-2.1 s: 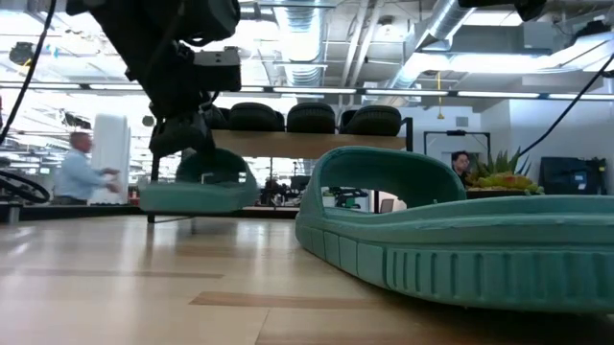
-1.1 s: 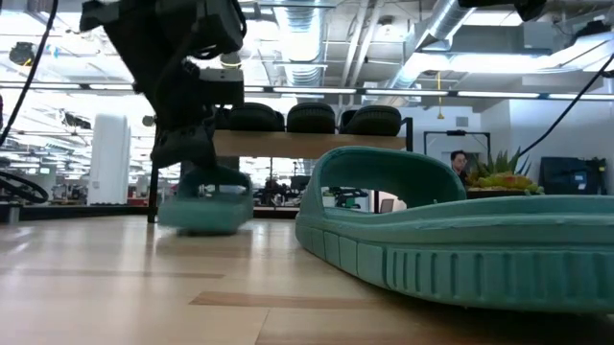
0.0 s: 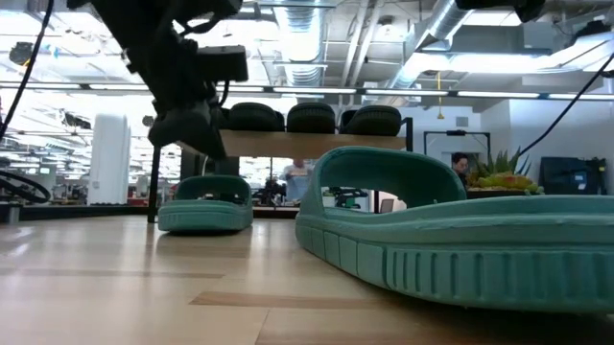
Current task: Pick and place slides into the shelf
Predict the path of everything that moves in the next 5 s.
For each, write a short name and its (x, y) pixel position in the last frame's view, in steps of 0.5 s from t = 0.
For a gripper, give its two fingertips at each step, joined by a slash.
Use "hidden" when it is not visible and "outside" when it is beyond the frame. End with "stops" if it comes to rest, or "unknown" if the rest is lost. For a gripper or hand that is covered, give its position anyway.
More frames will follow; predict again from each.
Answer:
green slide sandal: (206, 206) (206, 206) (206, 206) (206, 206) (206, 206) (206, 206) (206, 208) (215, 206) (221, 206) (226, 206) (230, 206)
robot's left gripper: (224, 159)/(224, 162) (219, 134)/(219, 134) (195, 146)/(194, 146) (201, 170)/(200, 170) (200, 182)/(198, 184) (197, 188)/(196, 189) (193, 204)/(192, 205) (197, 202)/(197, 203) (204, 210)/(204, 211) (214, 210)/(213, 211) (218, 210)/(217, 211)

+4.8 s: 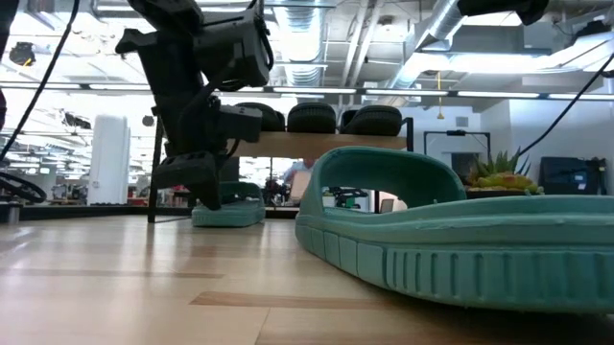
robot's left gripper: (217, 210)/(216, 211) (219, 210)/(218, 211) (222, 209)/(222, 210) (221, 210)/(221, 211) (220, 199)/(220, 200) (221, 197)/(221, 198) (227, 201)/(227, 202) (215, 211)/(215, 212) (210, 208)/(210, 209) stops

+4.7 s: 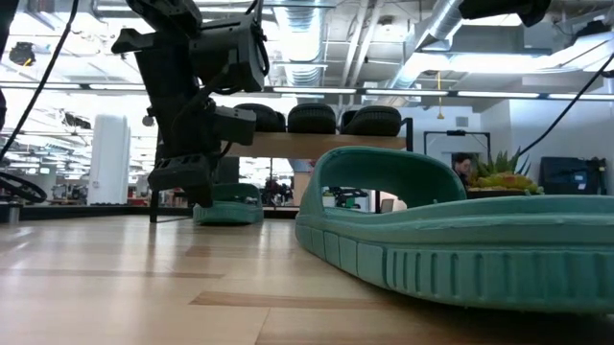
robot's left gripper: (209, 208)/(209, 209) (207, 202)/(207, 203) (186, 105)/(186, 105) (163, 17)/(162, 16) outside outside outside outside stops
robot's right gripper: (461, 11)/(461, 16) (462, 11)/(462, 16) (477, 10)/(474, 17) (502, 8)/(494, 19) (458, 22)/(454, 34) (463, 58)/(456, 69) (445, 78)/(438, 90) (413, 120)/(410, 123) (385, 130)/(384, 128) (390, 154)/(384, 146) (376, 148)/(372, 141)

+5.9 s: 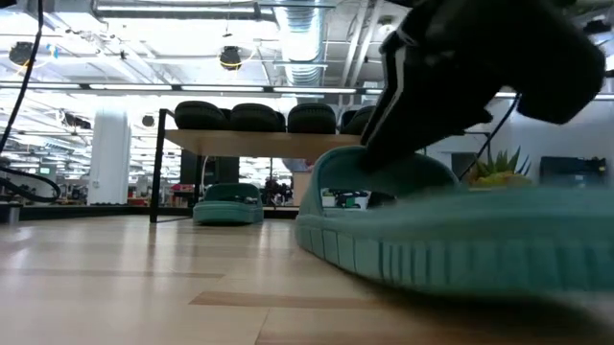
green slide sandal: (451, 230) (396, 172) (348, 142) (311, 158) (290, 165) (285, 166) (285, 173) (283, 191) (281, 201) stops
robot's right gripper: (361, 169)/(359, 159) (342, 146)/(342, 145) (321, 126)/(321, 126) (295, 136)/(295, 136) (286, 148)/(286, 148) (282, 153)/(282, 153) (280, 156)/(280, 155) (274, 154)/(276, 151) (271, 152)/(272, 150) (250, 141)/(250, 141) (263, 147)/(263, 147)

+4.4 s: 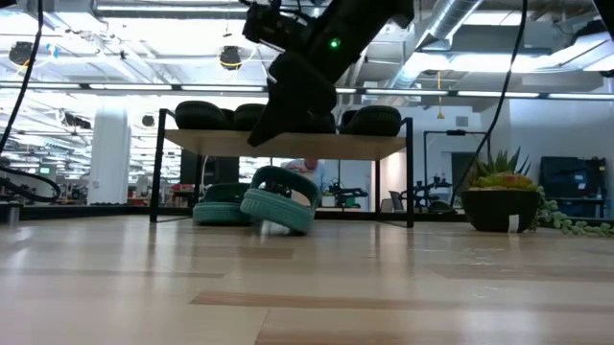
robot's right gripper: (251, 141)/(251, 141) (259, 145)/(260, 145) (267, 146)/(267, 146) (242, 147)/(242, 147) (233, 166)/(233, 166) (252, 194)/(252, 194) (255, 196)/(255, 196) (253, 198)/(253, 198) (279, 219)/(279, 219) (273, 221)/(273, 221) (270, 219)/(270, 219)

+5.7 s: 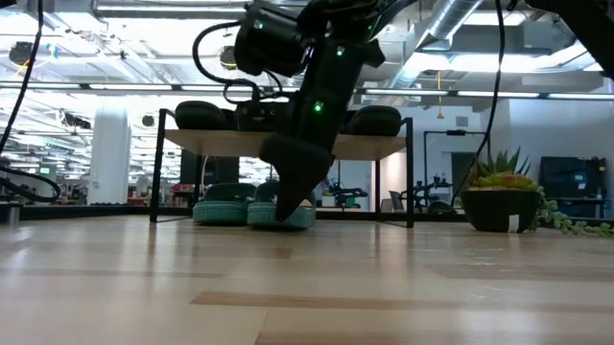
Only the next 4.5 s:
robot's right gripper: (279, 219)/(279, 219) (284, 217)/(284, 217) (285, 217)/(285, 217) (285, 216)/(285, 216) (268, 200)/(268, 200) (244, 192)/(244, 192) (223, 4)/(223, 4) outside outside outside

